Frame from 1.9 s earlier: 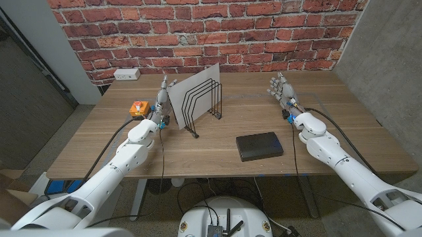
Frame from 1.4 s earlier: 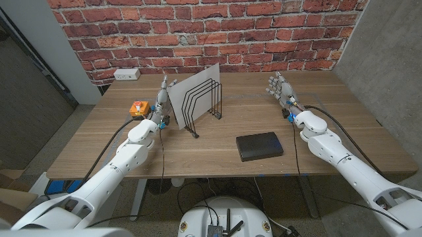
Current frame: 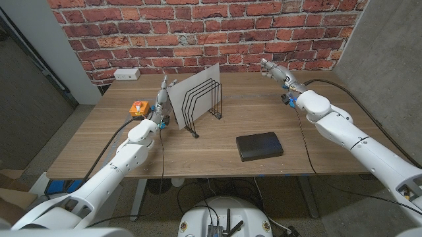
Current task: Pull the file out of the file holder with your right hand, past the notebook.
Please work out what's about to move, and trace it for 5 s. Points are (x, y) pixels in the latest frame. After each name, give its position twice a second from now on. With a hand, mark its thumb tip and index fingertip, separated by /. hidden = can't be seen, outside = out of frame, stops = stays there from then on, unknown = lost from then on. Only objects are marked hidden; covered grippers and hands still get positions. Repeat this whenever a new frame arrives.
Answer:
right robot hand: (262, 73)/(262, 60) (254, 67)/(256, 58) (246, 63)/(251, 57) (242, 65)/(246, 53) (237, 66)/(240, 50) (232, 68)/(233, 49) (227, 69)/(224, 50) (222, 71)/(215, 51) (218, 71)/(208, 53) (214, 72)/(202, 57) (208, 74)/(196, 63)

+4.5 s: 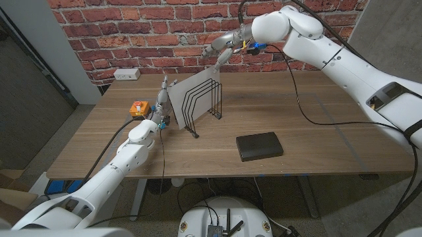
right robot hand: (214, 72)/(202, 57) (208, 74)/(196, 63) (207, 74)/(195, 66) (207, 74)/(195, 69) (207, 75)/(196, 71) (208, 76)/(197, 73) (208, 76)/(197, 73) (207, 76)/(197, 73) stops

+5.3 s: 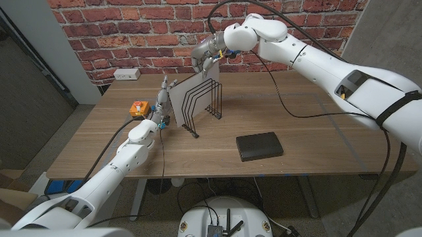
white paper sheet: (194, 93) (194, 91) (194, 89) (194, 87) (194, 84) (195, 81) (196, 78) (198, 76) (200, 74) (202, 73) (205, 72)
right robot hand: (204, 75)/(198, 74) (204, 74)/(199, 72) (204, 72)/(199, 71) (205, 69)/(200, 68) (206, 67)/(201, 65) (207, 63)/(203, 61) (209, 60)/(205, 57) (210, 57)/(207, 55) (212, 56)/(209, 53) (215, 55)/(212, 52) (217, 55)/(214, 51)

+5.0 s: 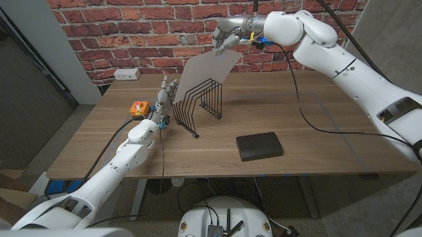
white paper sheet: (205, 72) (208, 71) (212, 69) (220, 67) (226, 64) (233, 63) (242, 61) (251, 62) (261, 63) (270, 64) (273, 69)
right robot hand: (217, 55)/(214, 51) (219, 53)/(216, 50) (222, 50)/(220, 47) (228, 46)/(225, 43) (234, 43)/(231, 41) (242, 41)/(239, 40) (251, 41)/(249, 38) (260, 42)/(258, 39) (269, 43)/(268, 41) (278, 45)/(277, 42) (280, 51)/(280, 48)

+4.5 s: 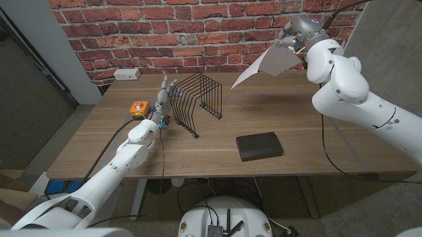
white paper sheet: (270, 64) (273, 69) (276, 74) (275, 80) (273, 85) (272, 90) (272, 94) (271, 98) (270, 100) (268, 103) (267, 104)
right robot hand: (278, 45)/(277, 42) (280, 51)/(280, 48) (283, 58)/(284, 54) (282, 64)/(282, 60) (280, 69)/(281, 66) (279, 74)/(280, 70) (278, 79)/(279, 75) (277, 84)/(279, 80) (277, 89)/(278, 86) (276, 94)/(277, 91) (274, 98)/(276, 94)

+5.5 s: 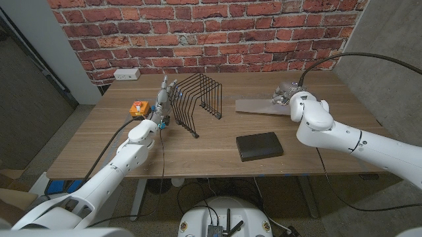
white paper sheet: (265, 107) (265, 108) (264, 109) (264, 110) (264, 111) (264, 114) stops
right robot hand: (272, 102)/(274, 98) (272, 106)/(274, 102) (272, 111)/(274, 105) (272, 115)/(274, 108) (273, 119)/(274, 110) (274, 121)/(274, 109) (275, 120)/(275, 107) (274, 117)/(277, 103) (273, 109)/(279, 97) (272, 103)/(280, 92) (272, 98)/(281, 89)

